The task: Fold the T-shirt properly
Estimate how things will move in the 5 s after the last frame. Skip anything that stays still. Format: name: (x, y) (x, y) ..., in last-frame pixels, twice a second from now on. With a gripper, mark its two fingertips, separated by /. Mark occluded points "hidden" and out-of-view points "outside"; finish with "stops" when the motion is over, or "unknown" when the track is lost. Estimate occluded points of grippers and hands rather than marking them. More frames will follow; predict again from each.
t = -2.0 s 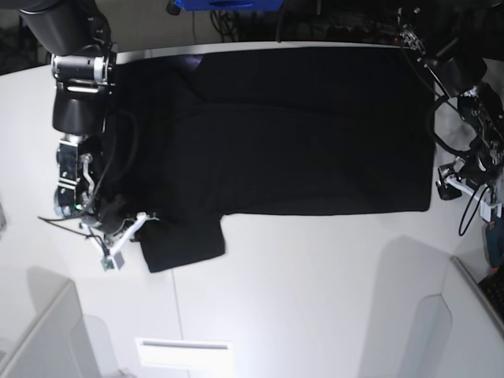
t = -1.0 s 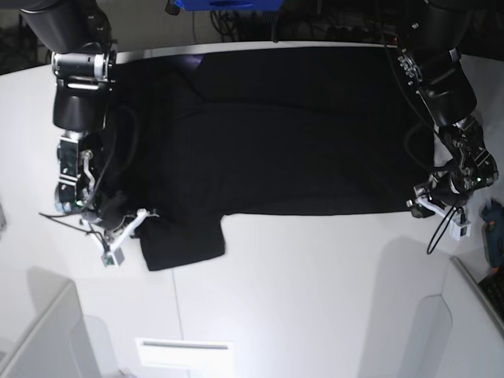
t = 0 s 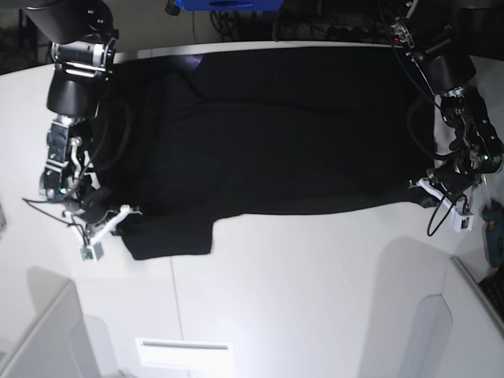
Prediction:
black T-shirt: (256, 137) (251, 128) (253, 118) (252, 108) (253, 103) (254, 101) (254, 99) stops
robot's left gripper: (423, 203)/(422, 203) (433, 181)/(432, 181) (438, 172)/(437, 172) (440, 156)/(439, 156) (440, 142)/(439, 142) (439, 128)/(437, 128) (437, 112)/(436, 112) (436, 108)/(435, 108) (436, 105)/(435, 105) (450, 107)/(424, 101) (498, 128)/(470, 127)
robot's right gripper: (121, 238)/(121, 238) (113, 220)/(113, 220) (94, 203)/(94, 203) (93, 182)/(93, 182) (83, 154)/(82, 154) (83, 133)/(82, 133) (82, 128)/(82, 127) (85, 119)/(85, 119) (87, 114)/(87, 114) (89, 111)/(69, 106) (82, 126)/(61, 122)

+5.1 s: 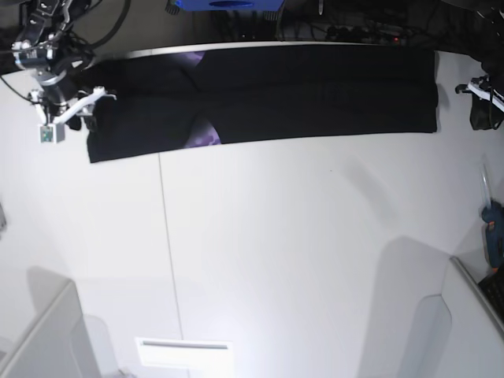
black T-shirt: (255, 97) (254, 115) (254, 131) (254, 138) (254, 143) (253, 143) (257, 144) (269, 145) (239, 146) (228, 146) (226, 146)
robot's left gripper: (481, 128)/(474, 128) (422, 104)/(422, 104) (408, 143)/(408, 143) (444, 163)/(444, 163) (455, 132)/(425, 135) (428, 136)/(401, 140) (402, 136)/(400, 136) (431, 146)/(429, 146) (344, 137)/(341, 136) (287, 148)/(284, 147) (275, 150)/(272, 149)
robot's right gripper: (92, 134)/(76, 132) (115, 130)/(115, 130) (109, 170)/(109, 170) (109, 198)/(109, 198) (135, 172)/(135, 172) (135, 171)/(135, 171) (136, 168)/(136, 168) (136, 168)/(136, 168) (136, 168)/(136, 168) (136, 168)/(136, 168) (141, 168)/(140, 168)

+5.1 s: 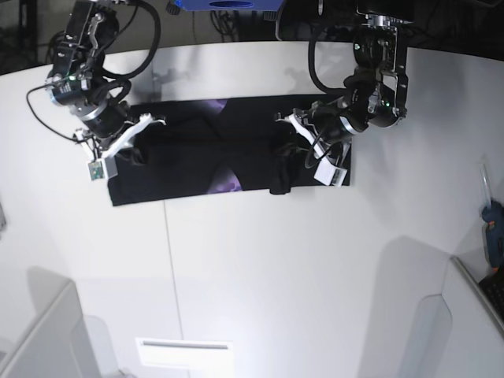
robot's left gripper: (274, 152)/(272, 151) (262, 147)/(259, 146) (263, 148)/(261, 147) (264, 148)/(261, 147) (276, 152)/(247, 143) (289, 191)/(275, 186) (402, 138)/(402, 138) (404, 132)/(404, 132) (418, 138)/(418, 138) (420, 130)/(420, 130) (425, 138)/(425, 138)
robot's right gripper: (140, 168)/(140, 168) (140, 168)/(140, 168) (140, 168)/(140, 168) (143, 168)/(142, 168) (143, 168)/(142, 168) (141, 169)/(140, 169) (141, 181)/(141, 181) (142, 202)/(129, 200) (122, 192)/(108, 188) (140, 186)/(126, 183) (119, 185)/(104, 180)

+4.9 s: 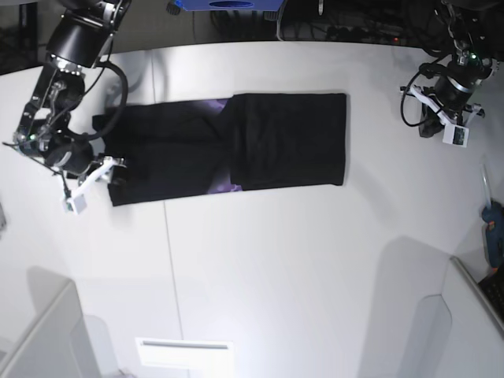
black T-shirt: (224, 146) (224, 146) (224, 146) (224, 146) (224, 146) (224, 146) (226, 146) (221, 149) (214, 153) (221, 152) (234, 150)
robot's left gripper: (422, 136)/(422, 136) (420, 136)/(420, 136) (406, 138)/(406, 138) (392, 140)/(392, 140) (389, 140)/(389, 140) (369, 140)/(369, 140) (365, 139)/(365, 139) (340, 141)/(339, 141) (316, 146)/(316, 146) (347, 154)/(347, 154) (367, 140)/(367, 140)
robot's right gripper: (124, 185)/(108, 182) (106, 176)/(88, 169) (108, 174)/(90, 166) (121, 172)/(104, 164) (142, 166)/(125, 160) (140, 168)/(123, 162) (142, 165)/(134, 163) (136, 170)/(132, 170) (123, 178)/(119, 177) (148, 185)/(143, 185) (189, 185)/(184, 185)

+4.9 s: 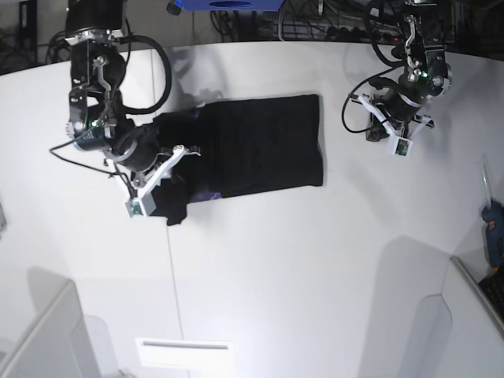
black T-shirt: (232, 150) (246, 149) (256, 149) (258, 150) (268, 150) (275, 150) (278, 148) stops
robot's left gripper: (367, 140)/(367, 140) (369, 138)/(369, 138) (342, 139)/(342, 139) (336, 142)/(336, 142) (336, 142)/(336, 142) (335, 140)/(335, 140) (351, 136)/(351, 136) (359, 135)/(359, 135) (362, 134)/(362, 134) (412, 125)/(412, 125) (418, 126)/(418, 126)
robot's right gripper: (179, 185)/(175, 185) (214, 173)/(210, 174) (248, 172)/(243, 172) (223, 186)/(219, 187) (237, 182)/(233, 182) (266, 176)/(261, 177) (270, 173)/(266, 173) (273, 175)/(269, 176) (285, 171)/(281, 171) stops

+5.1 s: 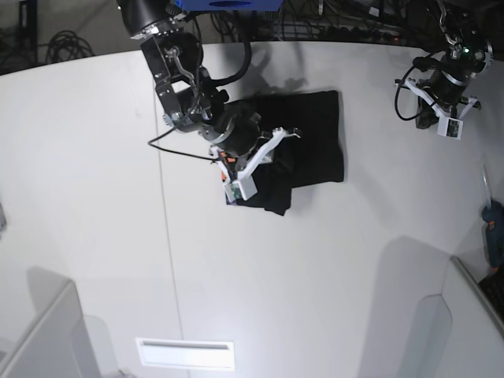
black T-shirt: (280, 146) (288, 144) (288, 144) (289, 143) (290, 142) (291, 141) stops
robot's left gripper: (418, 126)/(418, 126) (418, 124)/(418, 124) (417, 124)/(417, 124) (417, 124)/(417, 124) (420, 126)/(420, 126) (441, 126)/(441, 126) (441, 126)/(441, 126) (452, 119)/(452, 119) (416, 128)/(409, 127) (407, 144)/(376, 137) (367, 142)/(338, 134)
robot's right gripper: (287, 173)/(282, 174) (298, 162)/(294, 163) (301, 163)/(297, 164) (301, 159)/(297, 159) (308, 158)/(304, 159) (319, 153)/(297, 157) (357, 133)/(334, 146) (292, 188)/(292, 188) (213, 185)/(213, 185) (204, 181)/(203, 181) (204, 178)/(204, 178)

